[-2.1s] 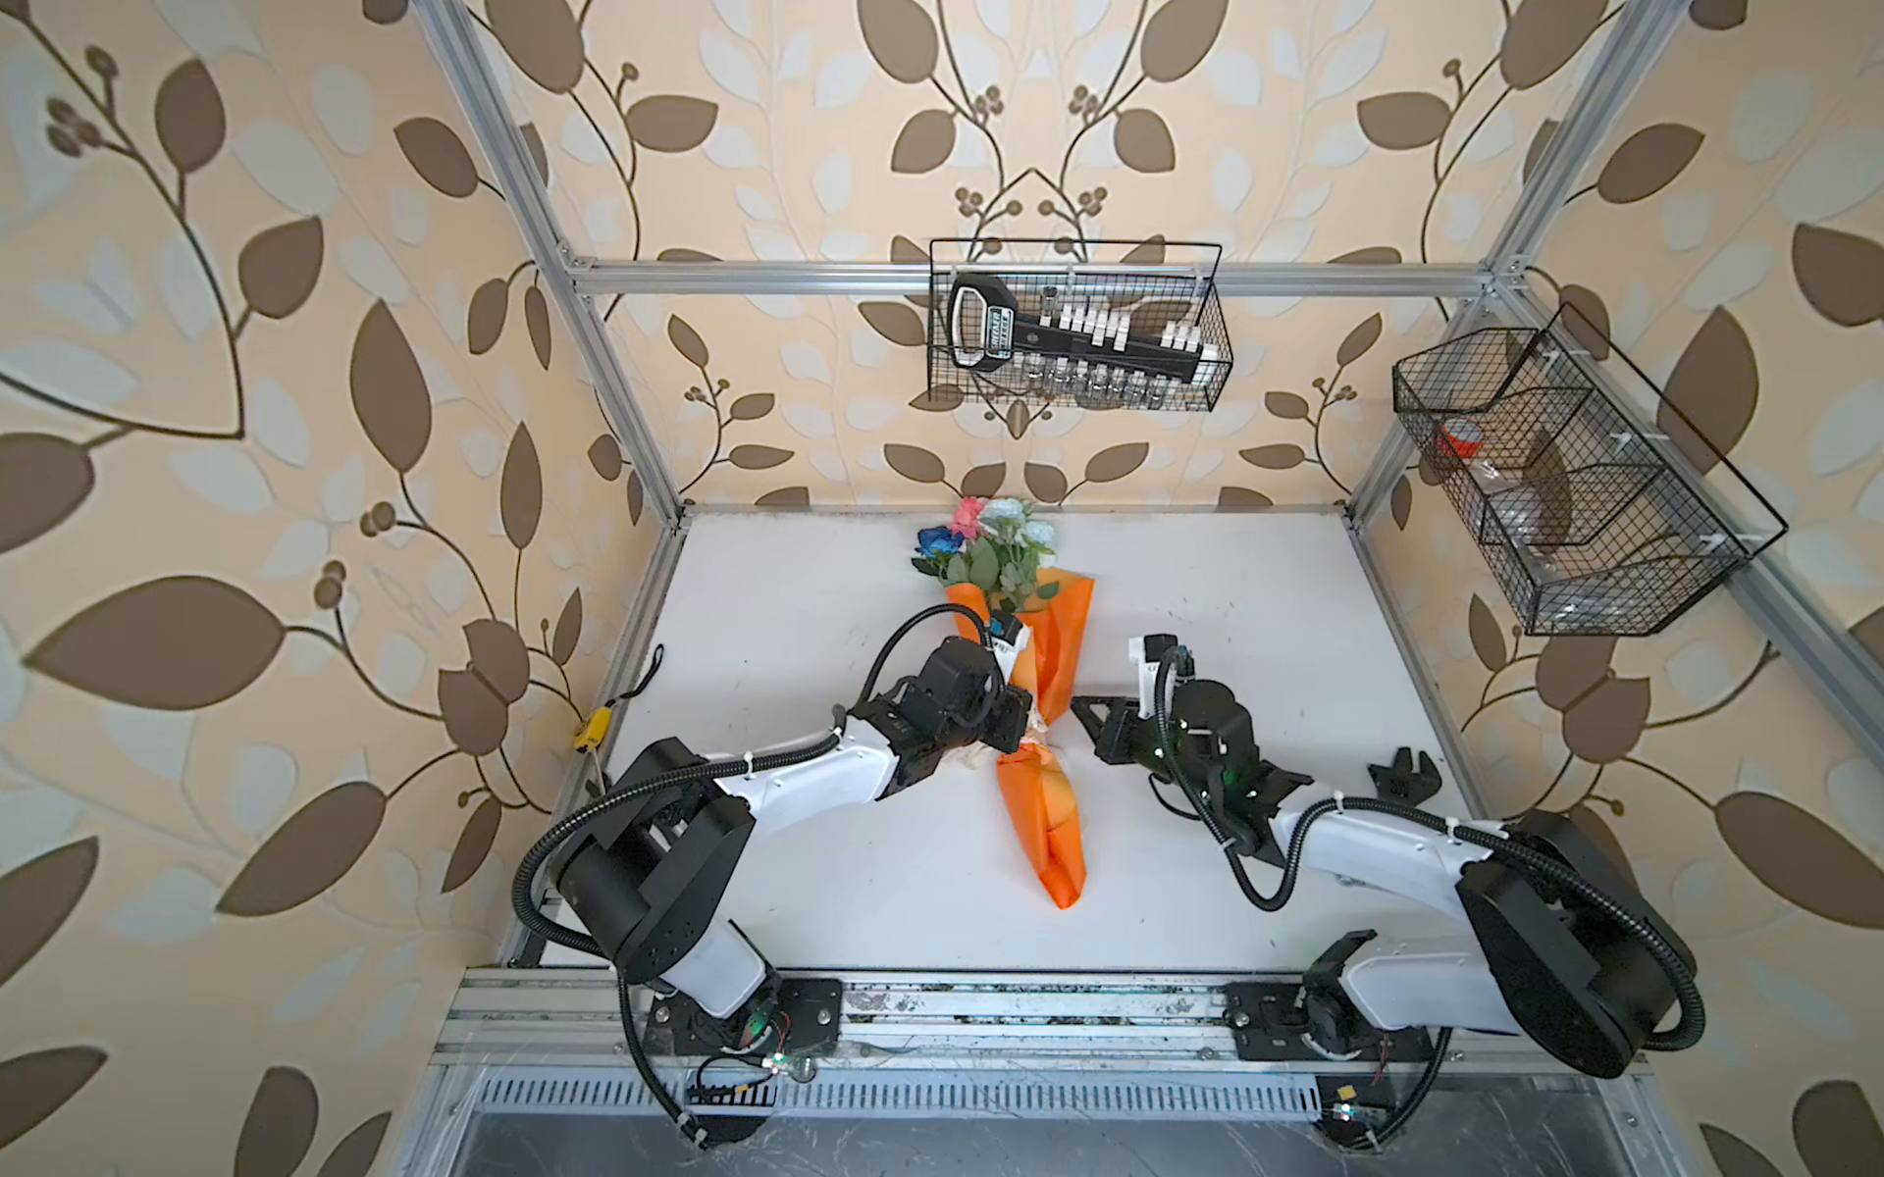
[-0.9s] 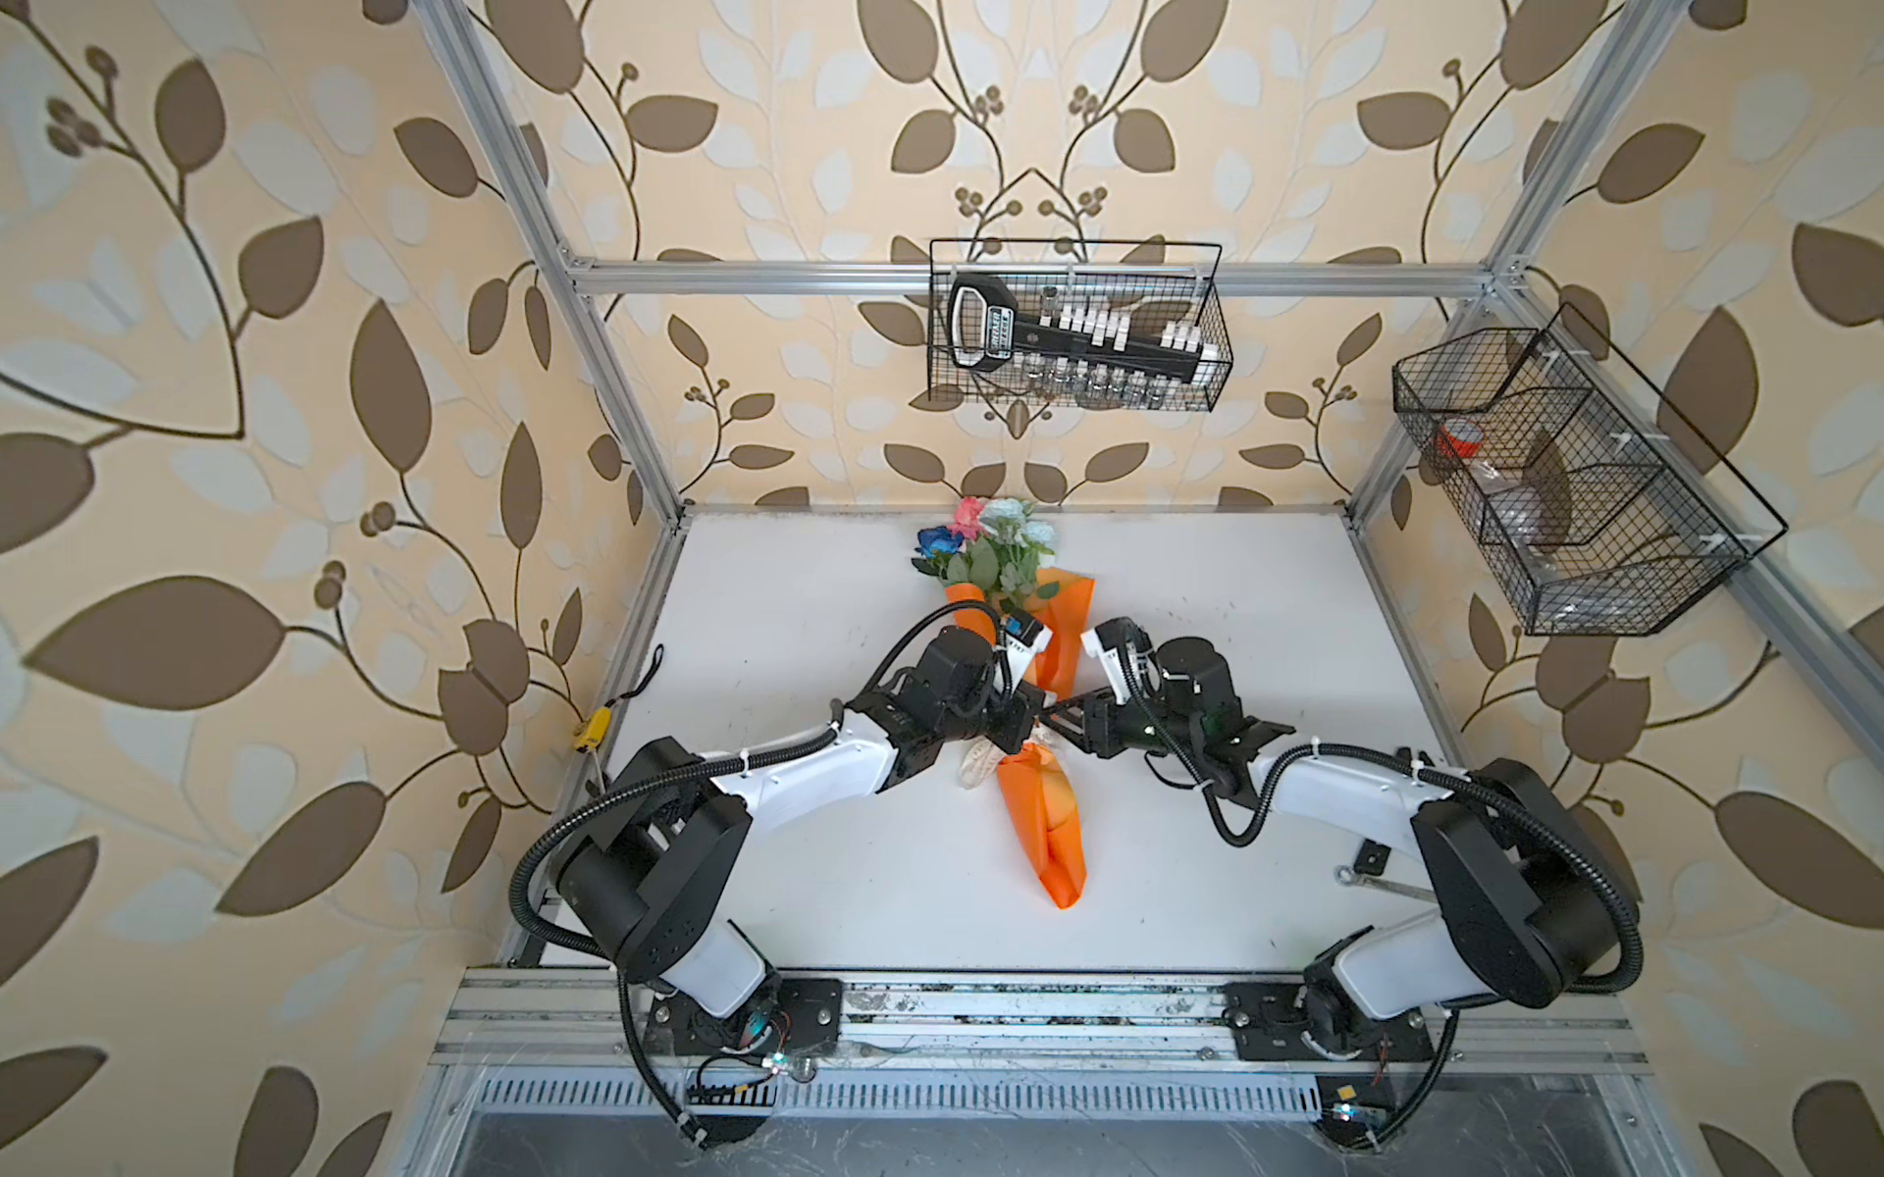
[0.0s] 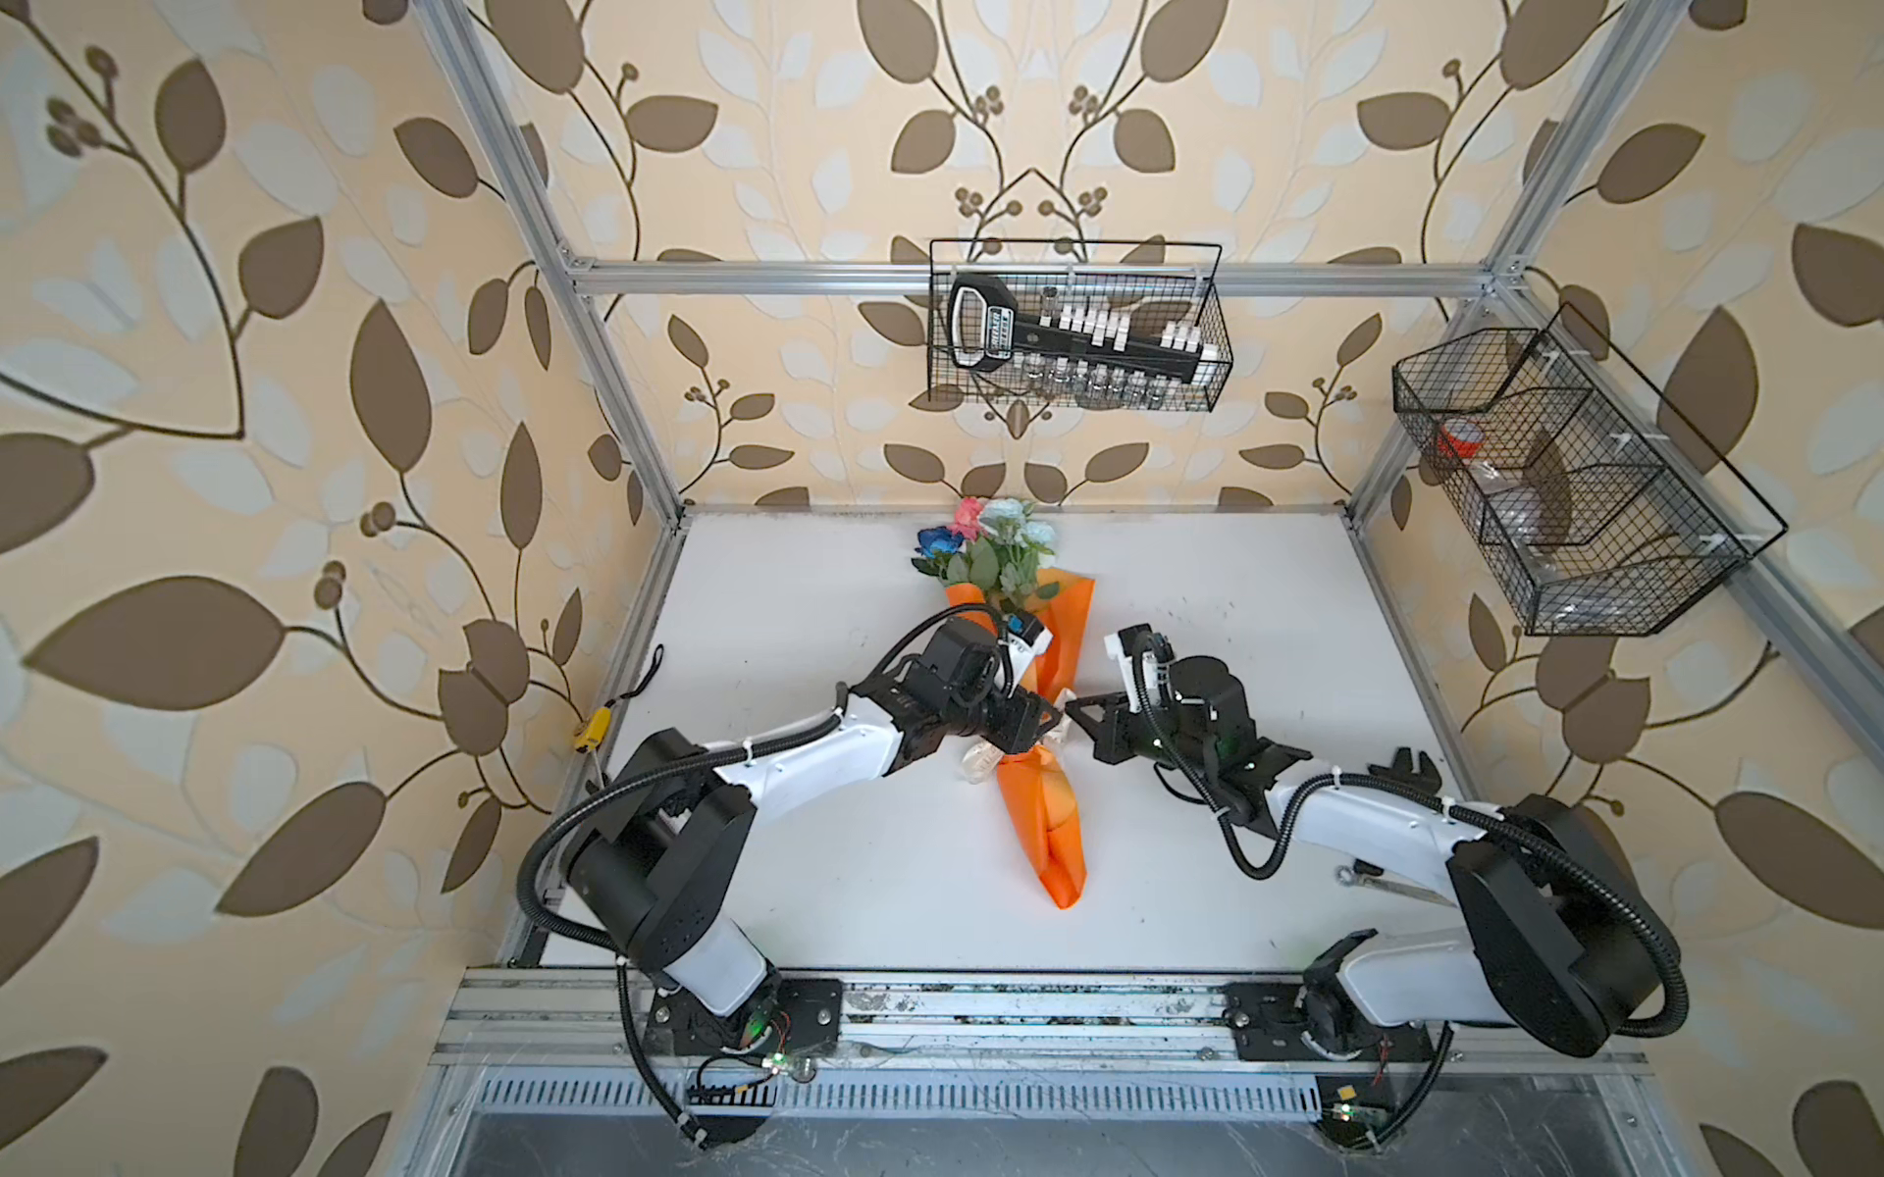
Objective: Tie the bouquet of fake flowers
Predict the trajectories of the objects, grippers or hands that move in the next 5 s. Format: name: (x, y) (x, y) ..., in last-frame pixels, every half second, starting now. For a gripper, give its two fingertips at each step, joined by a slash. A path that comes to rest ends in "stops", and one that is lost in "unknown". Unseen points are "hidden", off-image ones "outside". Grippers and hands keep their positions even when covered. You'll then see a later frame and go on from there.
robot's left gripper: (1032, 702)/(1059, 718) (995, 741)/(1021, 755) (1006, 750)/(1018, 756) (1013, 723)/(1014, 724) (1016, 690)/(1017, 690) (972, 752)/(991, 758) (982, 755)/(1002, 761) stops

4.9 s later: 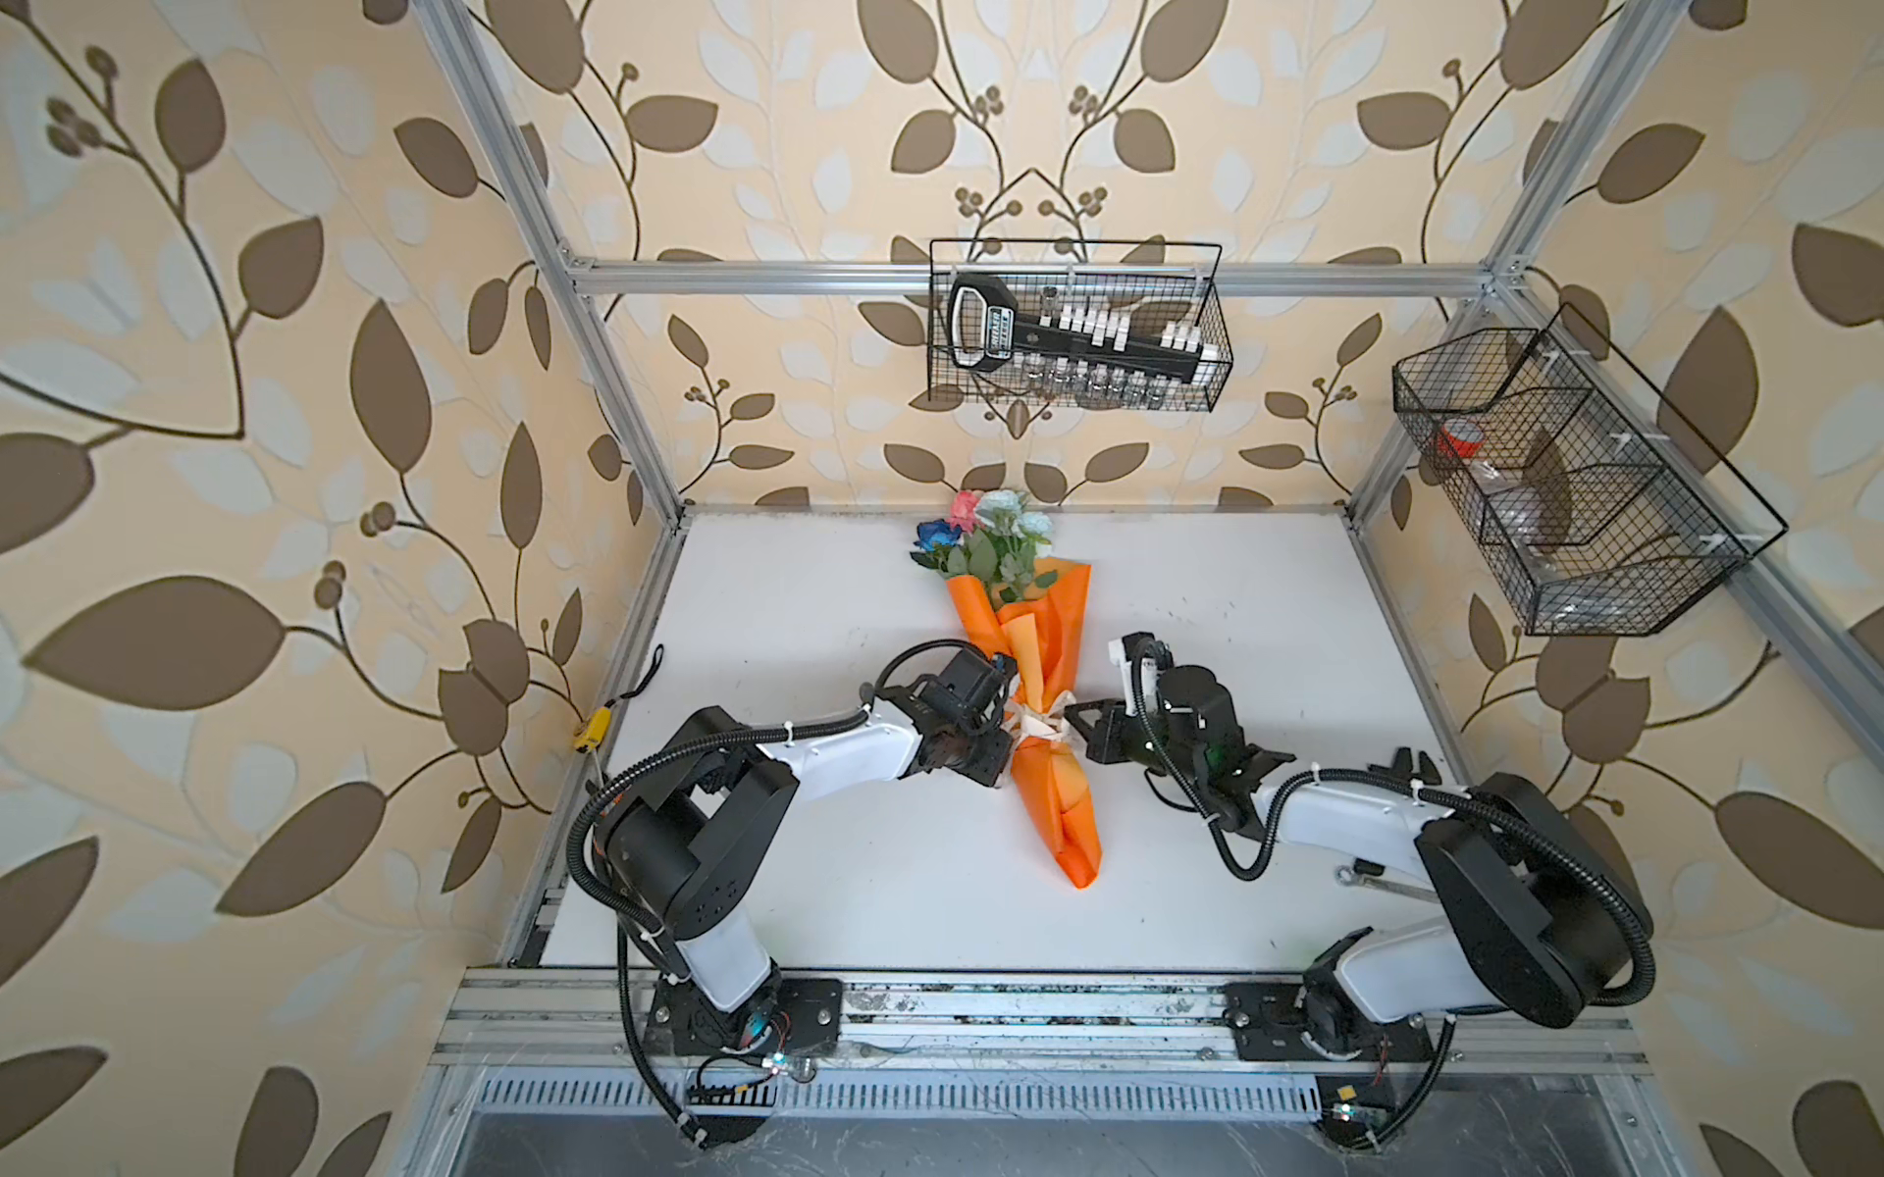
robot's left gripper: (986, 750)/(1002, 758) (1003, 739)/(1013, 746) (1010, 739)/(1020, 746) (1001, 742)/(1002, 743) (987, 748)/(989, 748) (983, 747)/(992, 750) (997, 745)/(1017, 750) (1009, 756)/(1028, 760) (1019, 747)/(1033, 750) (1026, 757)/(1028, 758) (1000, 775)/(1001, 776)
robot's right gripper: (1065, 712)/(1067, 712) (1064, 712)/(1065, 712) (1063, 713)/(1064, 713) (1067, 707)/(1068, 707) (1081, 709)/(1082, 709) (1080, 712)/(1082, 713) (1078, 716)/(1079, 716) (1078, 715)/(1079, 716) (1077, 716)/(1078, 716) (1086, 712)/(1088, 712) (1117, 705)/(1118, 705)

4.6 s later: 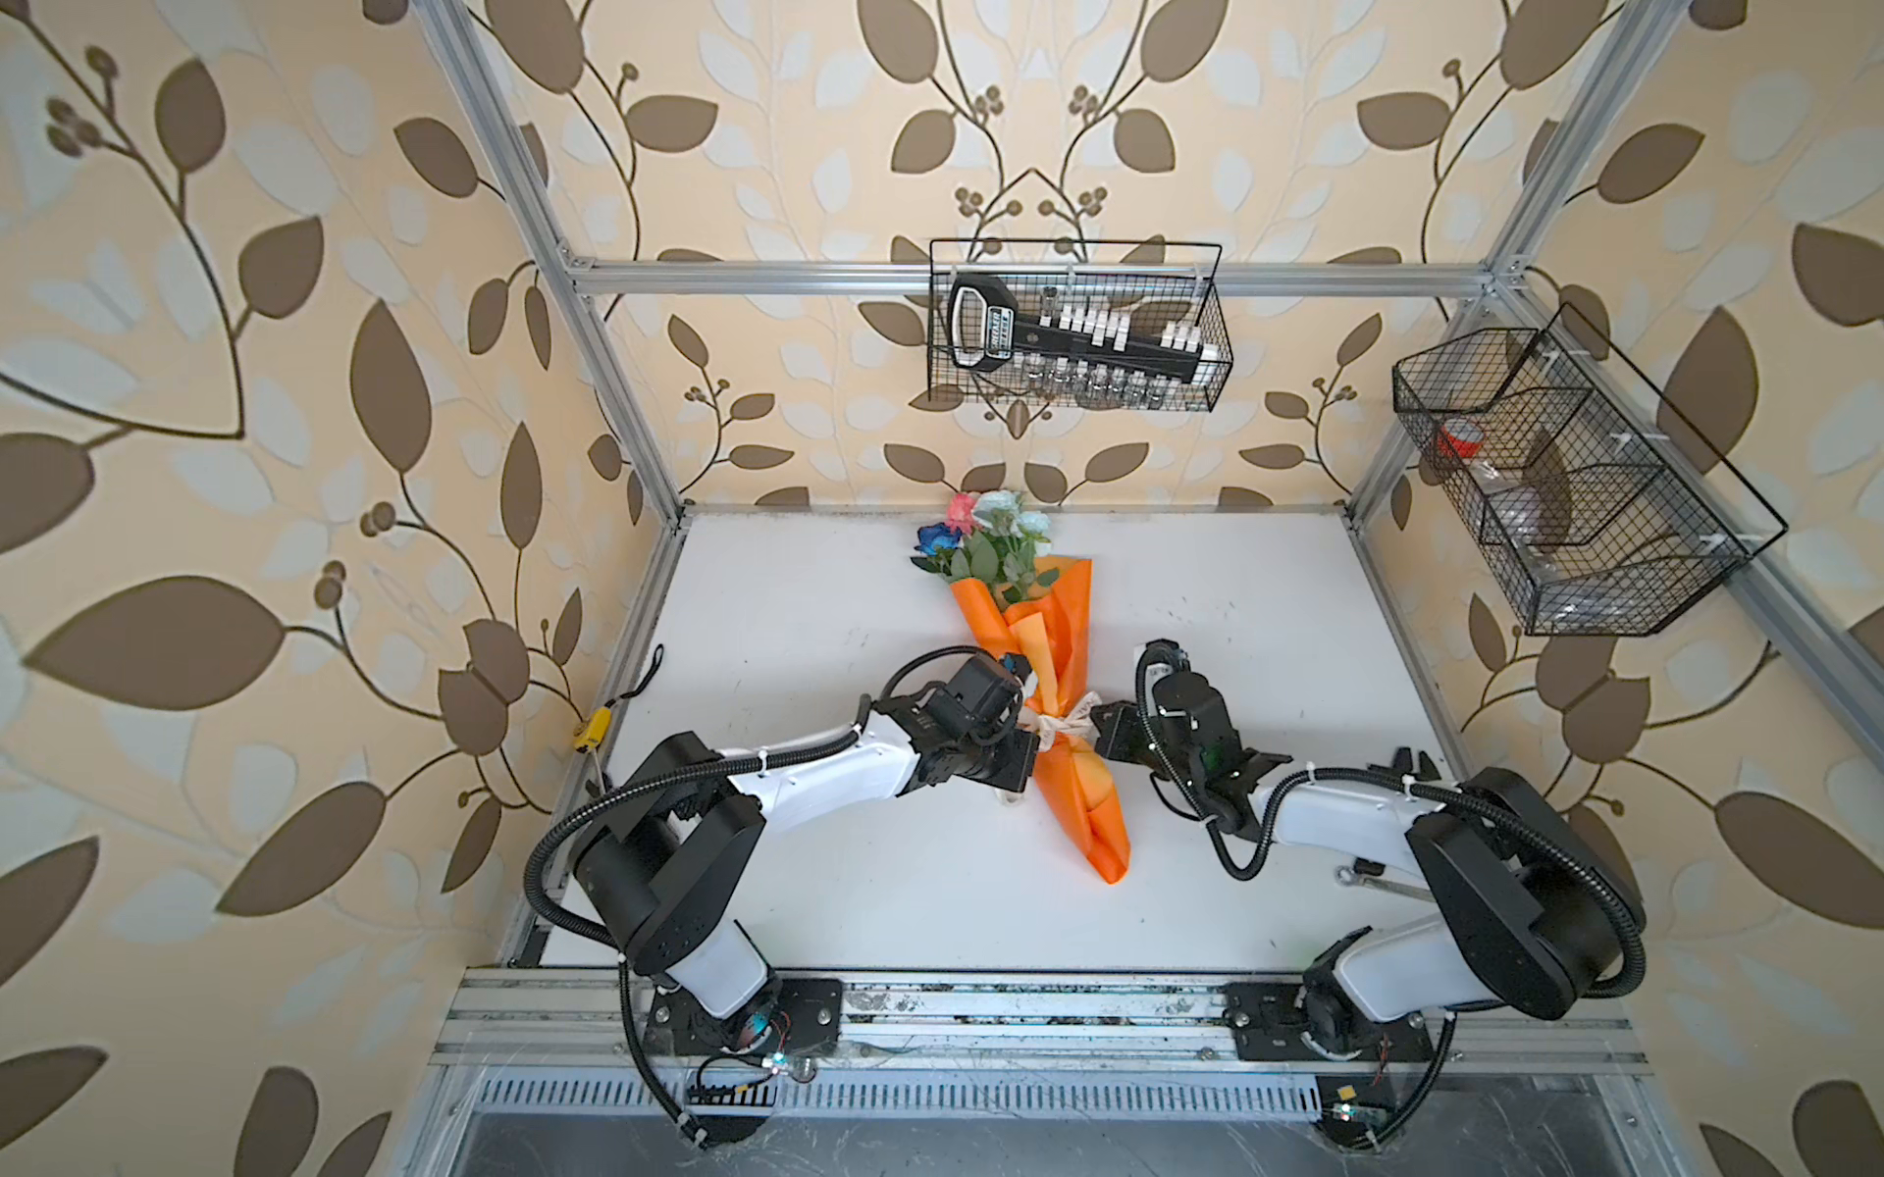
cream ribbon: (1048, 730) (1040, 730) (1031, 731) (1019, 736) (1014, 737) (1018, 736) (1020, 736) (1020, 735) (1008, 733) (986, 733) (974, 733)
robot's left gripper: (1027, 763)/(1029, 763) (997, 772)/(999, 772) (971, 755)/(972, 755) (943, 762)/(944, 761) (925, 762)/(926, 761) (990, 720)/(1029, 726) (1049, 733)/(1095, 755) (1093, 747)/(1111, 756) (1039, 783)/(1042, 784) (1008, 735)/(1049, 755) (777, 660)/(858, 639)
robot's right gripper: (1092, 712)/(1094, 712) (1122, 705)/(1123, 705) (1135, 719)/(1136, 719) (1136, 720)/(1137, 721) (1137, 719)/(1138, 720) (1104, 706)/(1106, 706) (1098, 711)/(1099, 712) (1096, 715)/(1098, 716) (1092, 711)/(1108, 716) (1114, 690)/(1140, 696) (1204, 665)/(1274, 684)

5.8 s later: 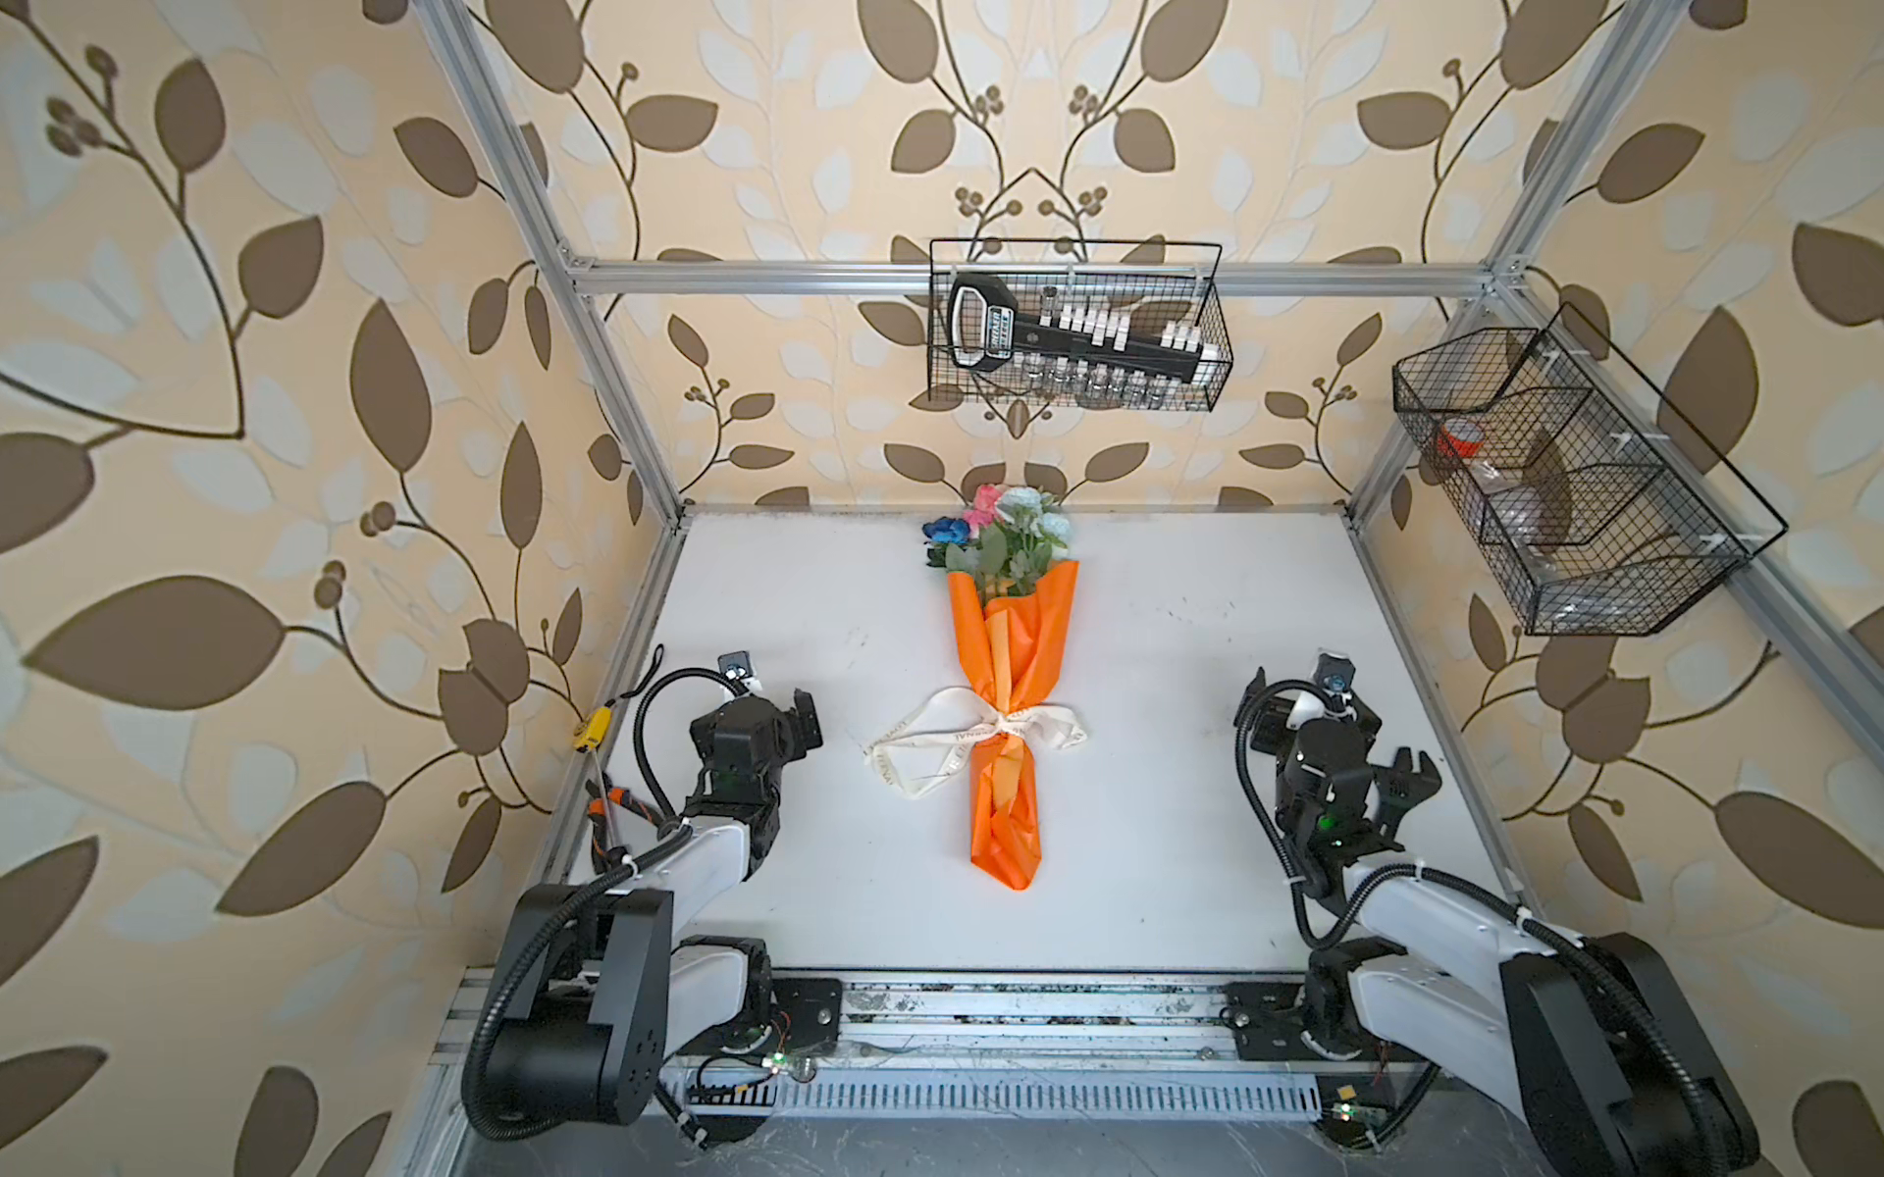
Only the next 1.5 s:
robot's right gripper: (1260, 672)/(1342, 690) (1248, 667)/(1325, 678) (1233, 668)/(1305, 672) unknown

